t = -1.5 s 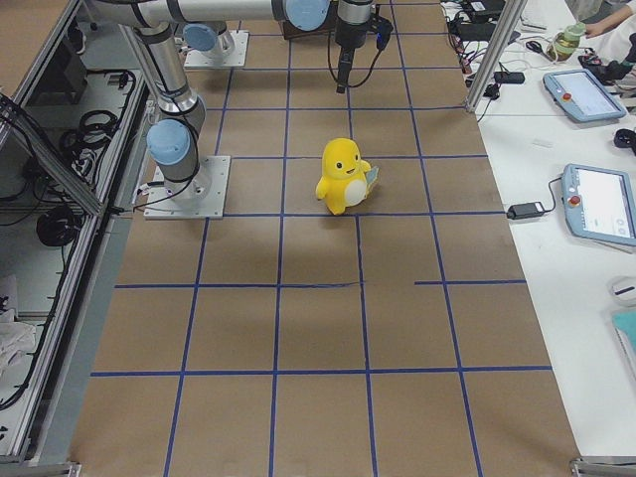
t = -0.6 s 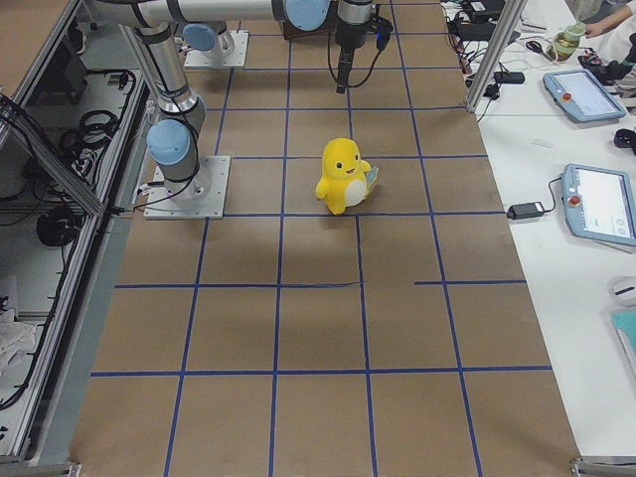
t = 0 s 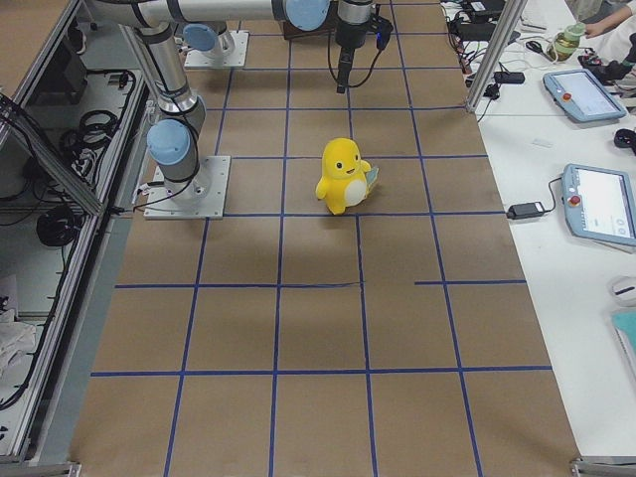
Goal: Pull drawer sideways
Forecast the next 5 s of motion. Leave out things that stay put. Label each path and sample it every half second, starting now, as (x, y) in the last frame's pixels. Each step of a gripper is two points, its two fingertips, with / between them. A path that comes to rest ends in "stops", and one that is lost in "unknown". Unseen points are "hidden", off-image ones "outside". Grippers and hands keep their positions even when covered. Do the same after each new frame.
robot's left gripper: outside outside outside/(337, 16) (331, 6)/(330, 28) outside/(322, 19) outside/(320, 9) outside/(319, 5) outside/(319, 6) outside/(321, 0) stops

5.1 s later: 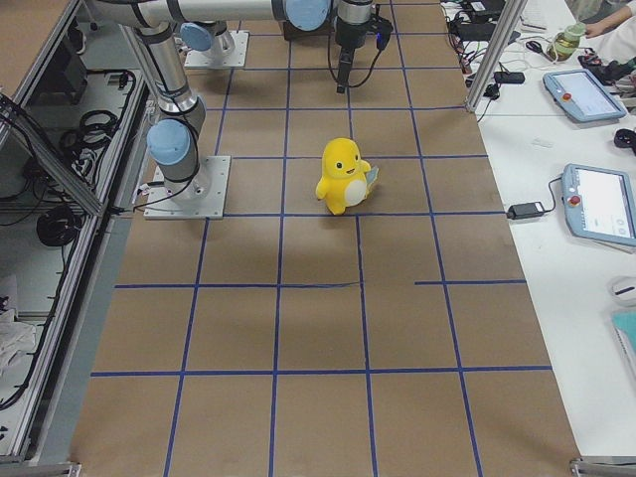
robot's left gripper: outside/(322, 2) outside/(323, 4) (327, 0)/(324, 6) (327, 2)/(325, 8) (328, 2)/(326, 8) (330, 4)/(327, 9) (330, 5)/(327, 11) (330, 7)/(327, 12) stops

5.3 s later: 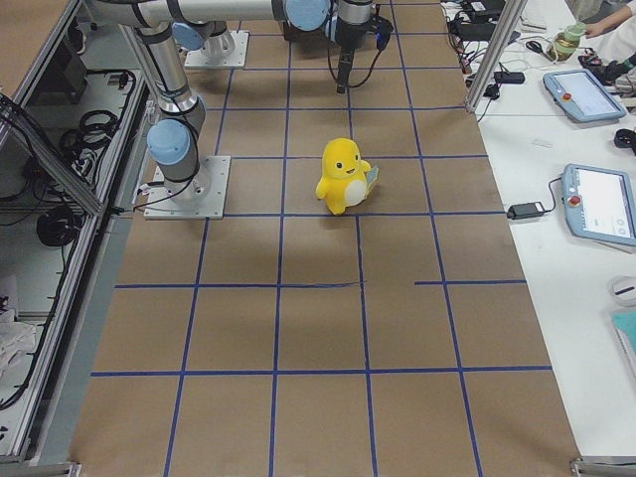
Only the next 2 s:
robot's left gripper: (333, 1)/(327, 24) (334, 1)/(332, 24) outside/(333, 10) outside outside

